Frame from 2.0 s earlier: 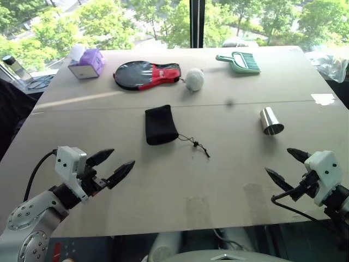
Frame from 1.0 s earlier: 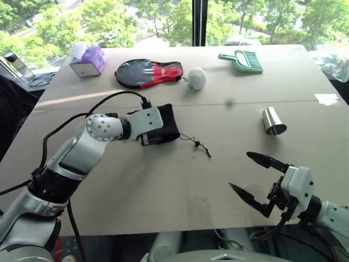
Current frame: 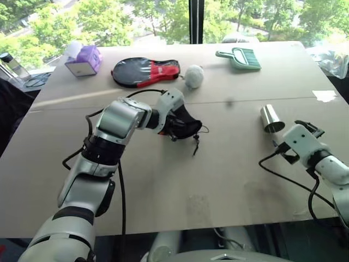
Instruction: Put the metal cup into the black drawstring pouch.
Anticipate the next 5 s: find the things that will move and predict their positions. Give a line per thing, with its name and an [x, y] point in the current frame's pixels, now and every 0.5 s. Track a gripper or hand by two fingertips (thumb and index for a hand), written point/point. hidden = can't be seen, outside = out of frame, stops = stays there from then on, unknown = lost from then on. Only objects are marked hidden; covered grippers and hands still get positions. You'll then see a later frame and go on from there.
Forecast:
black drawstring pouch: [181, 120] [180, 118] [181, 119] [183, 120] [182, 118] [180, 118] [178, 119] [174, 119] [171, 116] [166, 106] [165, 110]
metal cup: [272, 119] [272, 120] [267, 117] [266, 116] [235, 123] [214, 127] [197, 129] [184, 130] hidden hidden hidden
left gripper: [183, 122]/[185, 126] [181, 119]/[183, 122] [183, 119]/[185, 122] [187, 119]/[189, 123] [189, 119]/[191, 122] [191, 119]/[193, 123] [191, 119]/[193, 123] [187, 119]/[188, 122] [185, 119]/[187, 122] [184, 117]/[186, 121] [186, 114]/[188, 117]
right gripper: [295, 122]/[272, 140] [281, 128]/[272, 132] [281, 127]/[271, 132] [272, 122]/[266, 126] [239, 127]/[234, 131] [217, 131]/[212, 135] [199, 132]/[195, 136] [189, 128]/[186, 131] [179, 129]/[176, 134] [178, 121]/[174, 124] [174, 122]/[172, 128]

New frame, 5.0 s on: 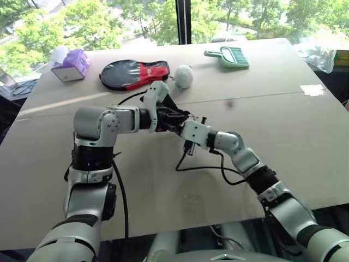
black drawstring pouch: [165, 110] [161, 114] [161, 114] [161, 116] [160, 114] [161, 118] [175, 120] [195, 120] [221, 98] [208, 101] [208, 103]
metal cup: hidden [166, 120] [168, 121] [168, 119] [166, 117] [168, 121] [179, 123] hidden hidden hidden [207, 95]
left gripper: [186, 114]/[188, 117] [175, 114]/[176, 117] [174, 114]/[175, 116] [169, 109]/[171, 112] [165, 105]/[166, 107] [165, 109]/[167, 111] [175, 107]/[178, 111] [183, 90]/[193, 97] [195, 72]/[206, 81] [205, 59]/[218, 70] [206, 58]/[215, 67]
right gripper: [174, 122]/[172, 128] [188, 129]/[187, 133] [179, 123]/[177, 126] [187, 127]/[185, 129] [186, 123]/[184, 126] [205, 109]/[204, 112] [222, 82]/[220, 85] [222, 61]/[219, 64] [218, 45]/[214, 48] [215, 46]/[212, 49] [215, 40]/[213, 43]
human hand: outside [338, 99]/[330, 92] [338, 100]/[330, 93] [336, 98]/[329, 92] [338, 100]/[331, 94] [338, 100]/[332, 96] [342, 102]/[336, 97] [344, 102]/[338, 96] stops

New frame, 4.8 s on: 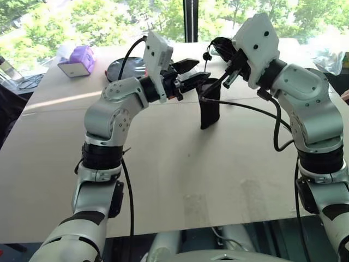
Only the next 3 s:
black drawstring pouch: [209, 102] [207, 104] [202, 108] [198, 112] [194, 117] [189, 122] [188, 124]
left gripper: [200, 61]/[211, 73] [215, 54]/[221, 58] [204, 79]/[208, 83] [193, 90]/[198, 95] [178, 91]/[189, 99] [163, 93]/[180, 103] [149, 103]/[168, 115]
right gripper: [215, 39]/[213, 43] [215, 40]/[213, 43] [247, 11]/[245, 14] [266, 19]/[261, 24] [279, 68]/[266, 76] [292, 117]/[271, 128] [289, 133]/[267, 148]

